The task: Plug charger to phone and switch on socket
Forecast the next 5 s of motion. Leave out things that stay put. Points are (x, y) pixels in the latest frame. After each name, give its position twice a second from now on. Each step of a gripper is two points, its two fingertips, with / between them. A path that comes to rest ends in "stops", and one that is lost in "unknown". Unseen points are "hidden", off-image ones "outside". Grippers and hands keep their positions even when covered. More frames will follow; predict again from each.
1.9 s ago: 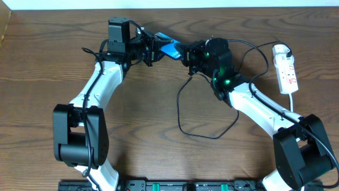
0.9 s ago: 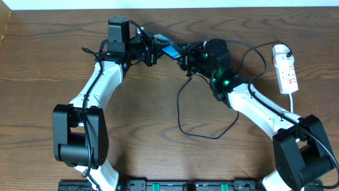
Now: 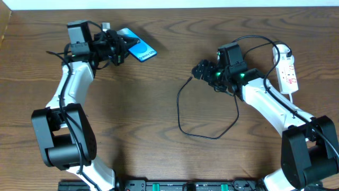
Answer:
right gripper: (194, 70)/(194, 76) (189, 73)/(189, 79) (185, 76)/(184, 83) (183, 77)/(182, 84) (183, 77)/(182, 84) (183, 77)/(182, 84) (183, 77)/(182, 84) (183, 77)/(182, 84) (183, 80)/(182, 85) (180, 79)/(180, 83) (177, 78)/(179, 81)

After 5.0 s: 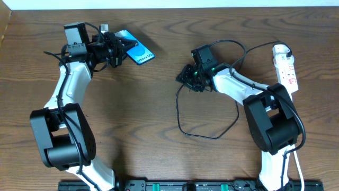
blue Galaxy smartphone: (135, 47) (135, 47) (135, 47) (135, 47) (135, 47) (135, 47) (135, 47) (135, 48) (134, 43) (132, 35) (131, 28)
black charging cable: (226, 94) (226, 94) (233, 95) (236, 97) (235, 98) (235, 99) (235, 99) (234, 99) (230, 95) (224, 89) (219, 82)
left gripper: (138, 43)/(133, 49) (138, 43)/(133, 49) (138, 43)/(133, 49) (138, 43)/(133, 49) (138, 43)/(133, 49) (138, 43)/(133, 49) (138, 43)/(133, 49) (139, 43)/(134, 49) (139, 39)/(134, 44) (138, 30)/(134, 36) (137, 22)/(134, 28)
right gripper: (177, 78)/(179, 81) (179, 80)/(181, 83) (192, 81)/(195, 84) (194, 84)/(198, 86) (189, 89)/(194, 91) (186, 93)/(190, 94) (187, 95)/(192, 96) (185, 95)/(189, 97) (177, 88)/(180, 90) (168, 76)/(170, 78) (159, 64)/(160, 66)

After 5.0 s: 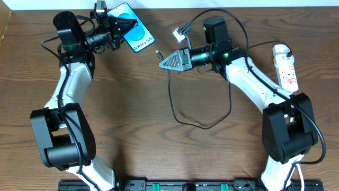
blue Galaxy smartphone: (131, 28) (120, 26) (120, 25) (123, 27) (126, 28) (129, 29) (129, 29) (128, 29) (123, 29) stops
black charging cable: (219, 82) (216, 82) (213, 81) (212, 81) stops
left gripper: (137, 22)/(134, 28) (126, 21)/(123, 26) (126, 20)/(123, 25) (129, 21)/(126, 26) (132, 22)/(129, 28) (135, 23)/(132, 29) (135, 23)/(132, 29) (134, 24)/(131, 29) (130, 23)/(126, 29) stops
right gripper: (159, 64)/(160, 66) (155, 64)/(156, 67) (150, 62)/(152, 64) (148, 62)/(150, 64) (146, 62)/(148, 64) stops

